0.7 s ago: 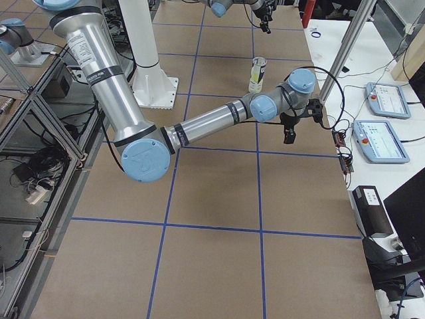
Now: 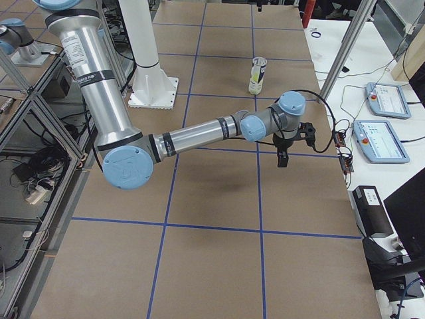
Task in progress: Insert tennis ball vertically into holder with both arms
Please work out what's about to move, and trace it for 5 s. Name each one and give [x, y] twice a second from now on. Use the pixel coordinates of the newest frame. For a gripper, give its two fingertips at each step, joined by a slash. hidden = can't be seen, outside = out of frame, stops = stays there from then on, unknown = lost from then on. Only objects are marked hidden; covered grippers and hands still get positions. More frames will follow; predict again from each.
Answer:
robot's left gripper: [263, 4]/[259, 12] outside/[253, 4] outside/[247, 2] outside outside stops
robot's right gripper: [277, 148]/[280, 167] [268, 179]/[272, 200] [253, 195]/[256, 218] [251, 196]/[254, 219] [249, 201]/[251, 225] [245, 204]/[246, 228] [242, 205]/[243, 229] [242, 193]/[241, 217] [238, 191]/[237, 215] stops

